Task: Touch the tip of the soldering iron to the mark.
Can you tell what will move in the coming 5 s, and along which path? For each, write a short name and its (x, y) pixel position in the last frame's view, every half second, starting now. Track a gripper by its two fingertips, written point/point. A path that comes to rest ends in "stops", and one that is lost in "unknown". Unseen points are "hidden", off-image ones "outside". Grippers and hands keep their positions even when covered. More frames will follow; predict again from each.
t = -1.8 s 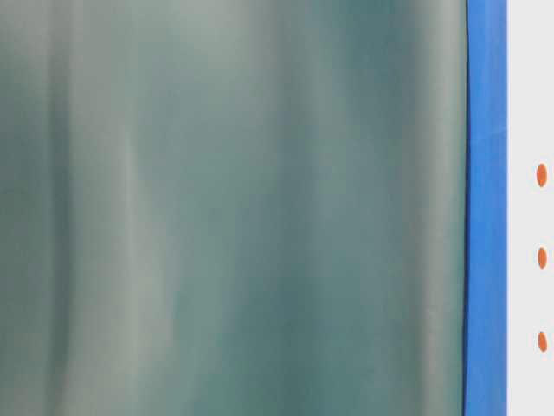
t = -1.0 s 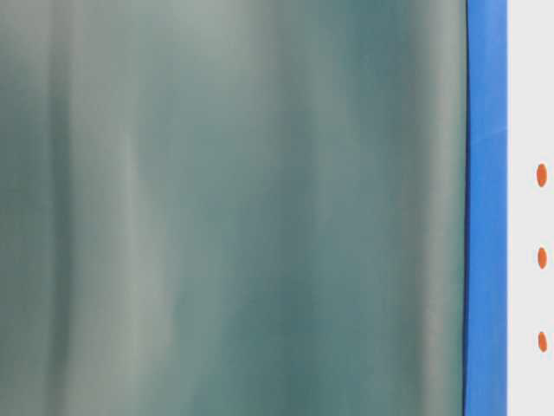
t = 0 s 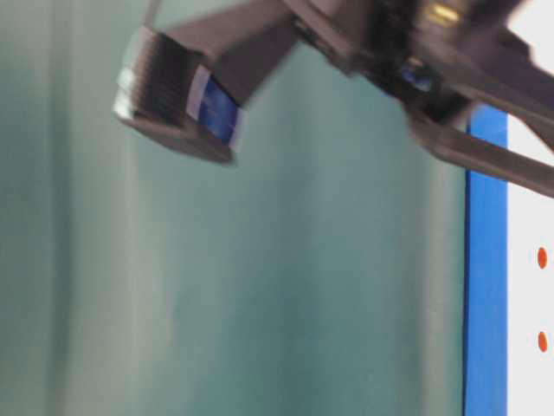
red-handled soldering iron: hidden hidden hidden hidden (475, 217) (434, 212) (389, 204) (360, 194) (348, 183) (362, 159) (386, 121)
black robot gripper: outside outside outside outside (518, 158)/(495, 173) (473, 154)/(454, 170) (420, 158)/(407, 172) (380, 171)/(372, 177) (366, 165)/(359, 171) (378, 139)/(371, 145) (400, 99)/(392, 105)

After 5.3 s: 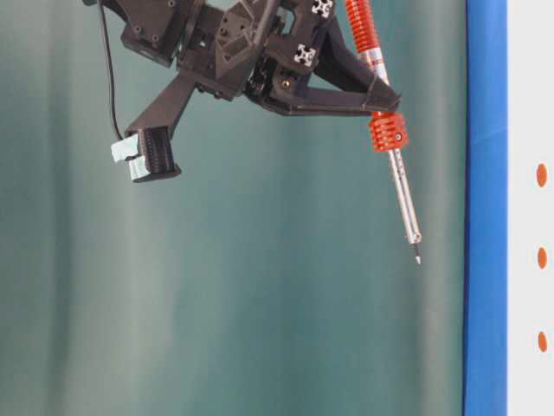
red-handled soldering iron: (386, 122) (384, 126) (400, 142) (435, 168) (462, 180) (490, 193) (507, 200) (506, 201) (504, 202) (398, 202) (360, 202)
black robot gripper: (400, 100)/(392, 106) (399, 103)/(391, 109) (414, 120)/(406, 125) (449, 146)/(441, 151) (478, 158)/(470, 163) (507, 170)/(498, 175) (524, 178)/(516, 182) (523, 179)/(514, 184) (521, 180)/(513, 185) (412, 180)/(404, 185) (376, 179)/(369, 185)

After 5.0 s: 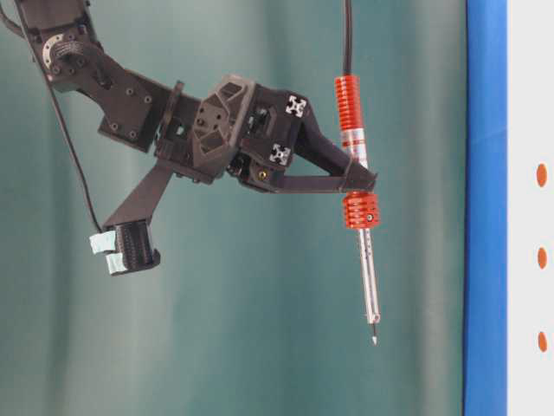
red-handled soldering iron: (360, 202) (365, 156) (370, 103) (371, 102) (378, 100) (421, 103) (482, 110) (502, 112) (502, 112) (502, 112) (469, 112)
black robot gripper: (376, 179)/(369, 185) (379, 133)/(372, 139) (385, 77)/(377, 84) (385, 76)/(377, 83) (392, 75)/(384, 82) (434, 78)/(426, 85) (497, 84)/(488, 90) (518, 86)/(509, 92) (518, 86)/(509, 92) (518, 87)/(509, 93) (484, 87)/(476, 93)

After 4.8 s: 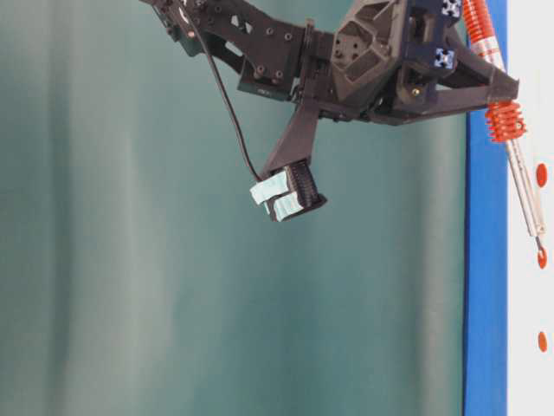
red-handled soldering iron: (502, 112) (413, 113) (351, 112) (349, 96) (351, 31) (351, 27) (374, 23) (458, 32) (507, 32) stops
black robot gripper: (518, 87)/(509, 93) (427, 88)/(419, 94) (365, 87)/(357, 94) (363, 70)/(355, 77) (364, 4)/(356, 10) (363, 0)/(355, 5) (384, 0)/(376, 1) (468, 2)/(460, 8) (520, 1)/(512, 7) stops

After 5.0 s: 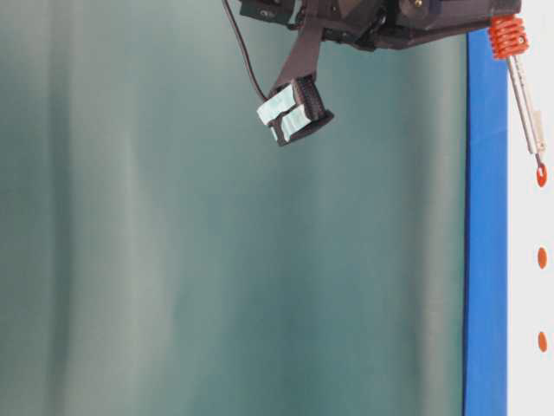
red-handled soldering iron: (507, 32) (507, 32) (507, 32) (427, 32) (358, 30) (368, 11) (393, 44) (422, 57) (480, 139) hidden hidden
black robot gripper: (521, 2)/(512, 8) (521, 2)/(512, 8) (521, 2)/(512, 8) (442, 2)/(434, 8) (376, 1)/(368, 8) outside outside outside (525, 81)/(500, 97) outside outside

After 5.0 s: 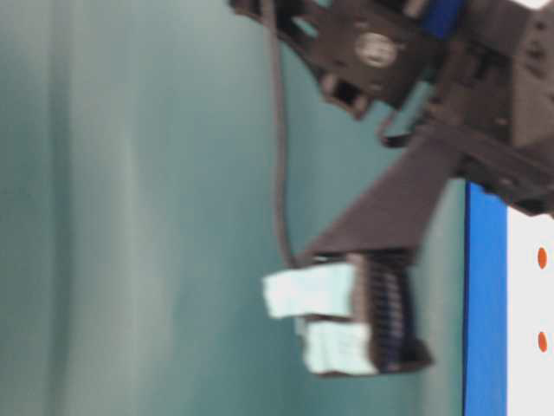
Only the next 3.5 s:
black robot gripper: outside outside outside (552, 152)/(552, 173) (552, 142)/(508, 166) (497, 168)/(442, 178) (408, 163)/(385, 165) (351, 105)/(325, 114)

